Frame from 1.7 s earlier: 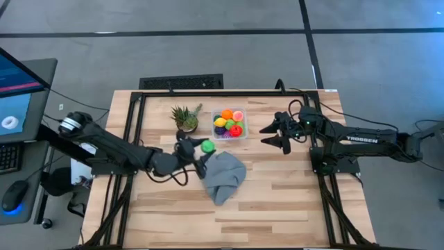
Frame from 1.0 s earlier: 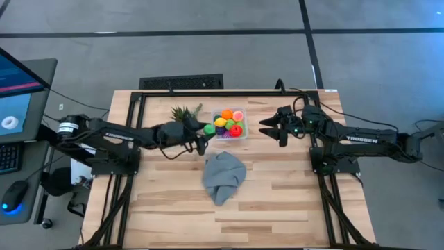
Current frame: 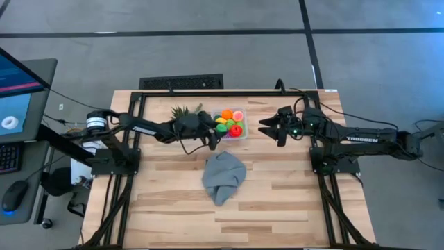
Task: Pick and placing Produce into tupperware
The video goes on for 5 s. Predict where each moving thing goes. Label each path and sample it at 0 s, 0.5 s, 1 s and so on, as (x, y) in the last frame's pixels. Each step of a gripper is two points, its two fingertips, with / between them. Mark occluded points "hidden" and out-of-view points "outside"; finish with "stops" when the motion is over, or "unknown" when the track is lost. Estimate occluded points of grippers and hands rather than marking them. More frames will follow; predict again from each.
robot's left gripper: (223, 124)/(227, 132) (225, 125)/(229, 132) (224, 126)/(228, 133) (224, 125)/(228, 133) (226, 122)/(230, 130) (232, 117)/(235, 127) (218, 112)/(221, 121) (198, 115)/(202, 126) (194, 122)/(197, 134) (181, 127)/(182, 140) (175, 129)/(175, 142)
robot's right gripper: (258, 128)/(259, 121) (258, 129)/(259, 122) (258, 128)/(260, 120) (258, 128)/(260, 120) (258, 128)/(260, 120) (258, 129)/(260, 122) (258, 129)/(260, 121) (259, 127)/(260, 120) (259, 132)/(259, 121) (261, 137)/(259, 124) (278, 136)/(274, 124)

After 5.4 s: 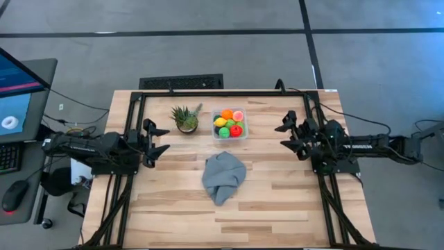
robot's left gripper: (170, 131)/(170, 145) (167, 132)/(167, 146) (166, 135)/(167, 148) (159, 141)/(158, 156) (157, 141)/(155, 157) (159, 141)/(156, 156) (161, 141)/(159, 156) (164, 146)/(161, 161) (171, 152)/(168, 165) (173, 155)/(170, 168) (173, 155)/(170, 168)
robot's right gripper: (280, 141)/(274, 128) (298, 133)/(293, 119) (291, 147)/(288, 133) (296, 156)/(290, 142) (297, 152)/(291, 138) (297, 155)/(289, 141) (294, 157)/(287, 143) (293, 159)/(286, 145) (285, 163)/(279, 151) stops

